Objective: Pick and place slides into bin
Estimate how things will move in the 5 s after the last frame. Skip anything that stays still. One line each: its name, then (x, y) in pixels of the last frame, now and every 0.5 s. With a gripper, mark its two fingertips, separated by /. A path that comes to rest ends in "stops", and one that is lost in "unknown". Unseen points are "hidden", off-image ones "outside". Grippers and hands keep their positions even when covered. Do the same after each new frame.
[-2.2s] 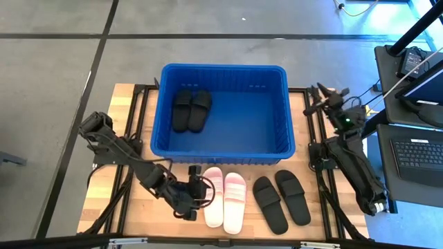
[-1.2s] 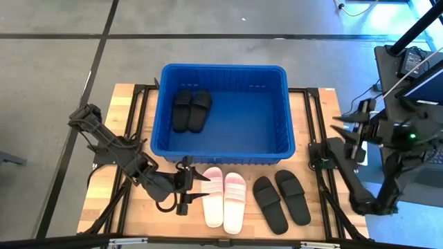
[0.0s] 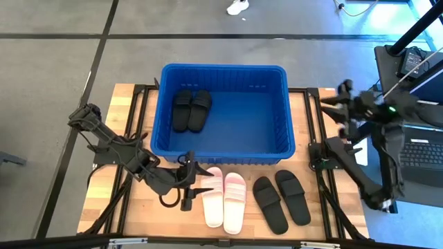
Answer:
black slide sandal: (293, 197) (293, 197) (293, 197) (293, 197) (293, 197) (293, 197) (293, 197) (297, 205) (299, 205) (273, 150) (264, 101)
robot's left gripper: (214, 175)/(214, 187) (218, 163)/(219, 175) (217, 163)/(218, 174) (215, 162)/(215, 174) (214, 162)/(214, 173) (214, 162)/(214, 173) (214, 162)/(214, 173) (214, 162)/(214, 173) (211, 163)/(211, 175) (190, 132)/(193, 144) (168, 109)/(173, 118)
robot's right gripper: (317, 103)/(317, 98) (284, 106)/(283, 102) (269, 134)/(268, 129) (270, 171)/(269, 165) (293, 195)/(292, 189) (291, 200)/(289, 187) (288, 197)/(287, 186) (290, 190)/(290, 190) (296, 193)/(296, 193) (271, 126)/(271, 125) (259, 84)/(259, 84)

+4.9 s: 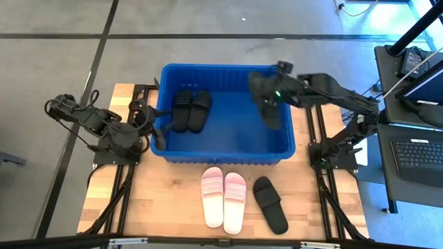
black slide sandal: (264, 100) (264, 102) (263, 105) (263, 106) (263, 107) (263, 107) (264, 108) (264, 110) (263, 112) stops
robot's left gripper: (171, 111)/(177, 120) (163, 110)/(168, 118) stops
robot's right gripper: (263, 85)/(263, 85) (255, 87)/(255, 87) (260, 95)/(260, 95) (259, 97)/(259, 97) (259, 100)/(260, 99) (259, 100)/(259, 98) (261, 100)/(262, 98) (263, 104)/(264, 97) (264, 104)/(266, 95) (260, 103)/(262, 93) (244, 93)/(246, 83)

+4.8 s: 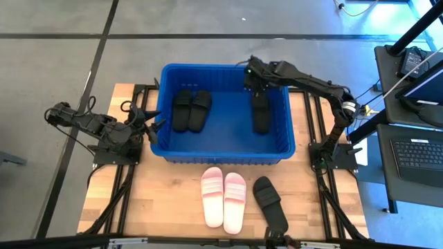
black slide sandal: (270, 205) (270, 205) (270, 205) (270, 205) (270, 205) (269, 205) (268, 204) (267, 203) (267, 206) (261, 204) (248, 141)
robot's right gripper: (252, 94)/(255, 84) (237, 101)/(238, 89) (236, 154)/(235, 140) (252, 199)/(252, 185) (259, 219)/(258, 207) (267, 215)/(265, 204) (274, 206)/(272, 195) (269, 197)/(269, 189) (272, 198)/(272, 198) (255, 195)/(255, 195) (243, 123)/(243, 123)

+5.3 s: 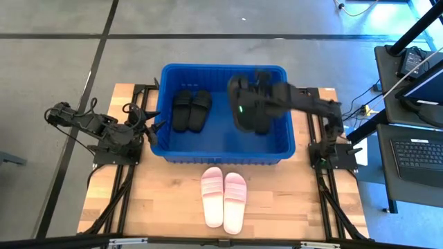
black slide sandal: (241, 102) (238, 93) (239, 102) (241, 105) (242, 107) (242, 108) (245, 109) (247, 111) stops
robot's right gripper: (247, 89)/(247, 89) (239, 82)/(239, 82) (242, 92)/(242, 92) (245, 96)/(245, 95) (245, 98)/(245, 98) (246, 100)/(246, 100) (252, 99)/(252, 99) (250, 101)/(250, 100) (248, 108)/(250, 100) stops

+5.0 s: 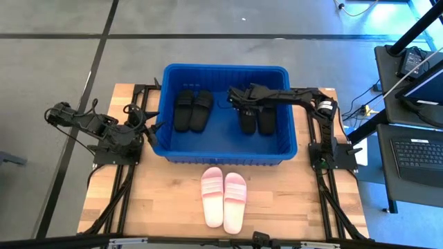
robot's right gripper: (248, 109)/(251, 98) (240, 100)/(244, 89) (228, 97)/(233, 86) (205, 90)/(211, 79) (202, 89)/(208, 78) (209, 85)/(214, 72) (218, 72)/(224, 59) (215, 70)/(222, 58) (217, 70)/(223, 59) (217, 85)/(222, 73) (211, 120)/(212, 105)

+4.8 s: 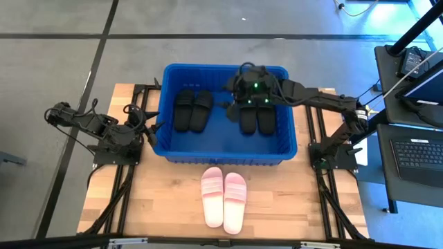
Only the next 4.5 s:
pink slide sandal: (235, 203) (235, 203) (235, 203) (235, 203) (234, 202) (234, 198) (233, 194) (233, 198) (238, 170) (244, 133)
robot's right gripper: (213, 103)/(217, 90) (216, 151)/(215, 136) (236, 186)/(237, 170) (235, 201)/(237, 186) (235, 207)/(236, 193) (234, 194)/(235, 186) (234, 185)/(235, 180) (232, 182)/(232, 181) (226, 183)/(226, 183) (243, 115)/(243, 115)

